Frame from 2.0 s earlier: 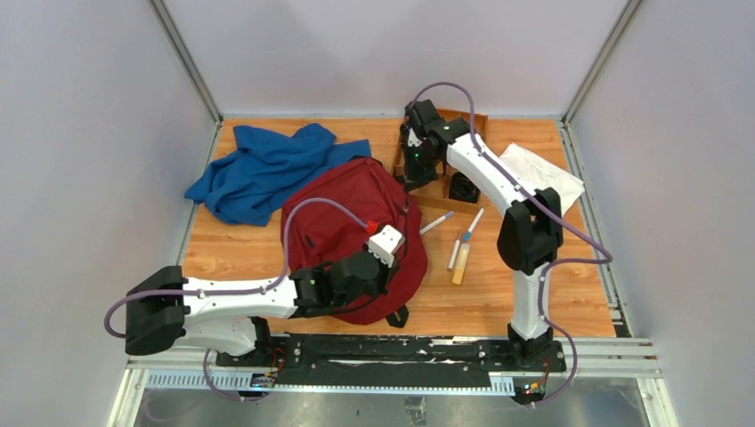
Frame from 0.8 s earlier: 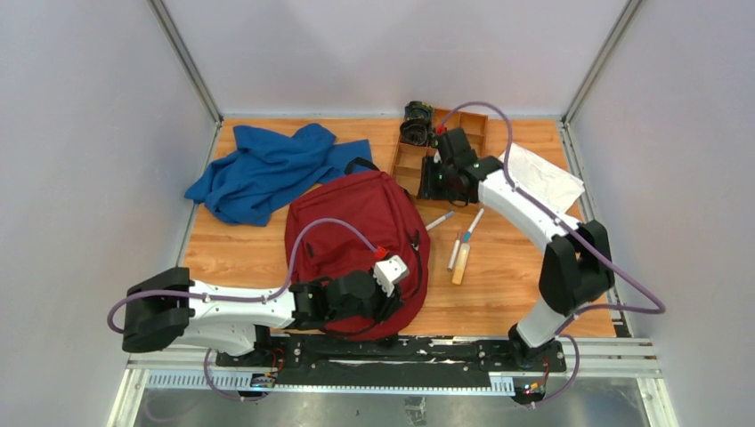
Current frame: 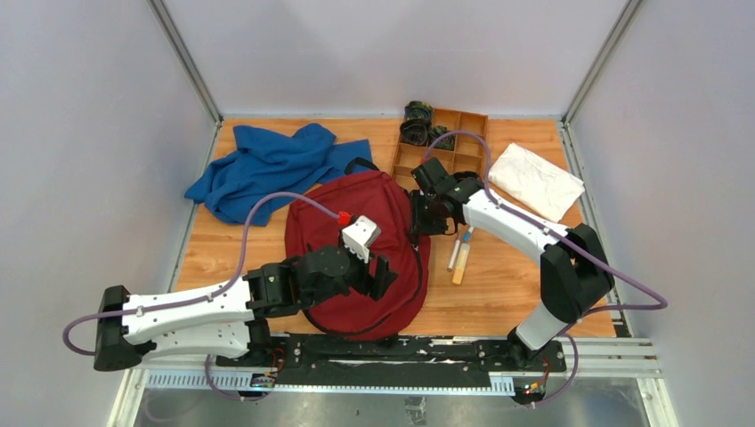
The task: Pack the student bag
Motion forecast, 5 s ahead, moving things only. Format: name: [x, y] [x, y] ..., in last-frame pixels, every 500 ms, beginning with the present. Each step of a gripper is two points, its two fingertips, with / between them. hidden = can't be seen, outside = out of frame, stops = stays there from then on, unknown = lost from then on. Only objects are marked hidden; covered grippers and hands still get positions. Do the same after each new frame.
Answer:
red backpack: [357, 250] [357, 250] [357, 250] [359, 249] [360, 247] [364, 245] [366, 243] [372, 247] [380, 252] stops
robot's left gripper: [375, 255]/[398, 272] [390, 278]/[415, 302] [400, 297]/[400, 297] [409, 291]/[409, 291] [410, 288]/[410, 288] [407, 244]/[432, 265] [326, 219]/[351, 220] [354, 249]/[375, 257] [381, 261]/[400, 272] [364, 233]/[388, 242] [360, 241]/[386, 252]
robot's right gripper: [410, 233]/[422, 233] [415, 237]/[419, 237] [419, 235]/[419, 235] [420, 215]/[420, 215] [418, 215]/[418, 215] [415, 181]/[439, 181] [431, 215]/[455, 215] [459, 247]/[484, 250] [456, 239]/[480, 243] [448, 237]/[472, 243] [439, 258]/[465, 263]

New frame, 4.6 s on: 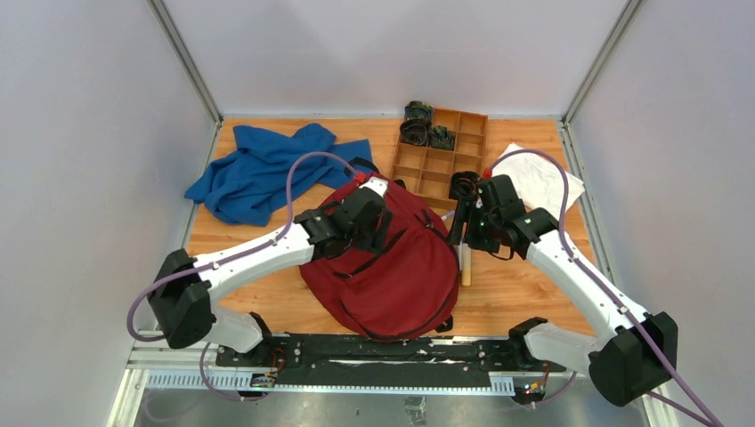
red backpack: [380, 255] [379, 255] [359, 250] [354, 250] [349, 249] stops
yellow highlighter: [466, 264] hidden [466, 264] [466, 264] [466, 264] [466, 264] [466, 264] [467, 264] [471, 263] [443, 259] [374, 253]
robot's left gripper: [358, 232]/[382, 241] [362, 241]/[384, 251] [346, 237]/[346, 237] [312, 229]/[312, 229] [324, 230]/[324, 230] [328, 230]/[328, 230] [333, 219]/[333, 219] [335, 221]/[335, 221] [337, 222]/[337, 222] stops
robot's right gripper: [447, 240]/[470, 245] [434, 267]/[460, 273] [394, 260]/[394, 260] [326, 228]/[326, 228] [394, 270]/[394, 270] [407, 262]/[429, 261] [462, 257]/[473, 258] [463, 261]/[477, 262] [466, 262]/[471, 262] [454, 250]/[460, 251] [352, 245]/[357, 244]

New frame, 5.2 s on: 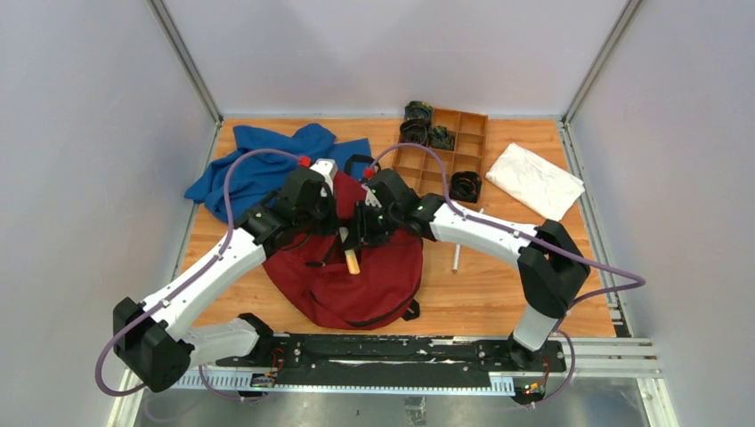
white pen with pink cap: [457, 251] [457, 251] [457, 251] [456, 251] [450, 250] [415, 251] [348, 256] [336, 253] stops
robot's right gripper: [343, 249]/[348, 249] [334, 225]/[350, 229] [378, 226]/[393, 228] [451, 254]/[471, 256] [455, 251]/[455, 251] [415, 253]/[416, 253] [349, 256]/[349, 256] [350, 258]/[350, 258] [338, 263]/[345, 264] [330, 261]/[332, 261] [345, 269]/[347, 270]

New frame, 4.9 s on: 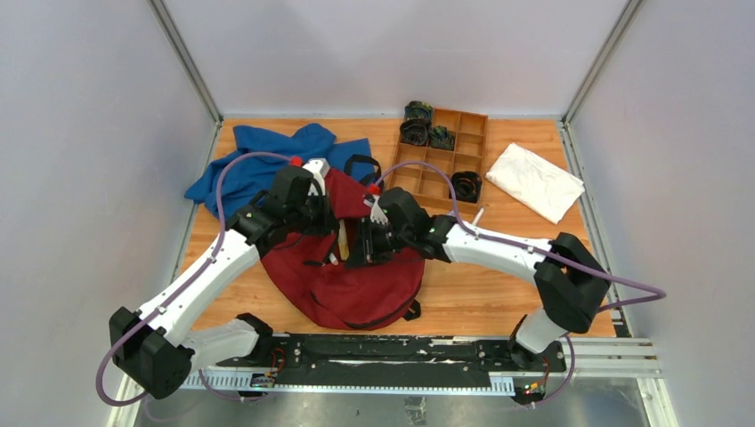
white marker with blue cap: [473, 225] [473, 225] [474, 225] [476, 224] [472, 226] [445, 235] [377, 257] [362, 253] [356, 247] [351, 240] [350, 239]
robot's right gripper: [344, 267]/[347, 267] [329, 261]/[331, 261] [394, 223]/[403, 224] [464, 234]/[485, 240] [479, 235]/[479, 235] [457, 242]/[457, 242] [377, 272]/[377, 272] [353, 236]/[363, 237] [403, 228]/[414, 230] [440, 218]/[453, 225] [434, 216]/[445, 221]

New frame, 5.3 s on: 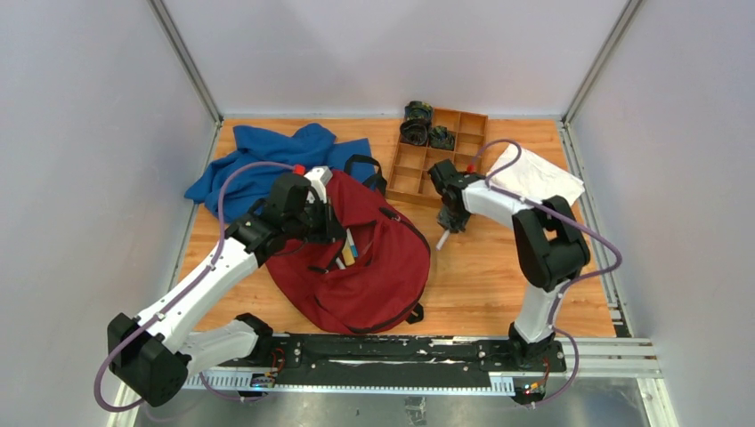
white marker with purple cap: [447, 232] [465, 246] [382, 253] [363, 247] [349, 243] hidden hidden hidden hidden hidden hidden
robot's left gripper: [347, 234]/[347, 234] [349, 234]/[349, 234] [351, 234]/[351, 234] [351, 234]/[351, 234] [350, 232]/[350, 232] [351, 232]/[351, 232] [309, 228]/[334, 225] [291, 278]/[308, 270] [320, 266]/[332, 261] [323, 262]/[328, 260] [329, 259]/[329, 259]
robot's right gripper: [450, 229]/[452, 230] [469, 242]/[469, 242] [383, 247]/[383, 247] [356, 249]/[356, 249] [344, 227]/[360, 232] [367, 247]/[382, 250] [377, 263]/[385, 262] [338, 241]/[340, 241] [342, 234]/[343, 234] [349, 229]/[352, 228] [352, 238]/[355, 238]

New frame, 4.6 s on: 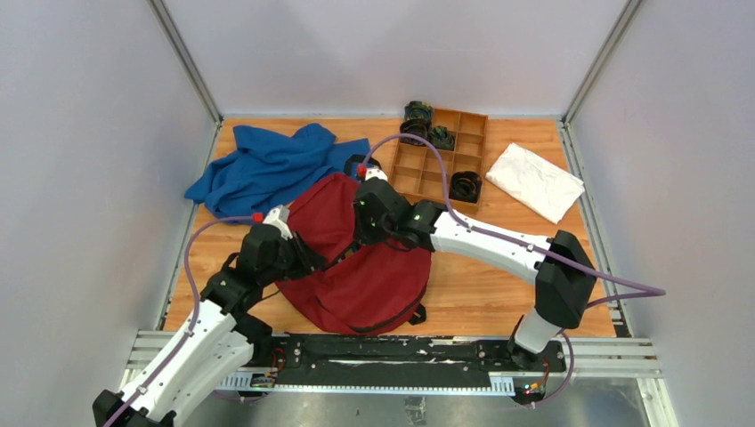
robot's left gripper: [325, 260]/[326, 259] [331, 259]/[331, 259] [344, 251]/[344, 251] [345, 251]/[347, 252] [341, 247]/[346, 248] [305, 257]/[319, 253] [300, 276]/[317, 269] stops
robot's right gripper: [354, 235]/[356, 234] [347, 242]/[353, 241] [358, 250]/[364, 247] [357, 252]/[364, 250] [353, 255]/[360, 253] [333, 260]/[344, 257] [325, 265]/[335, 263] [318, 260]/[327, 258] [319, 258]/[328, 256] [322, 256]/[331, 254] [316, 260]/[325, 258]

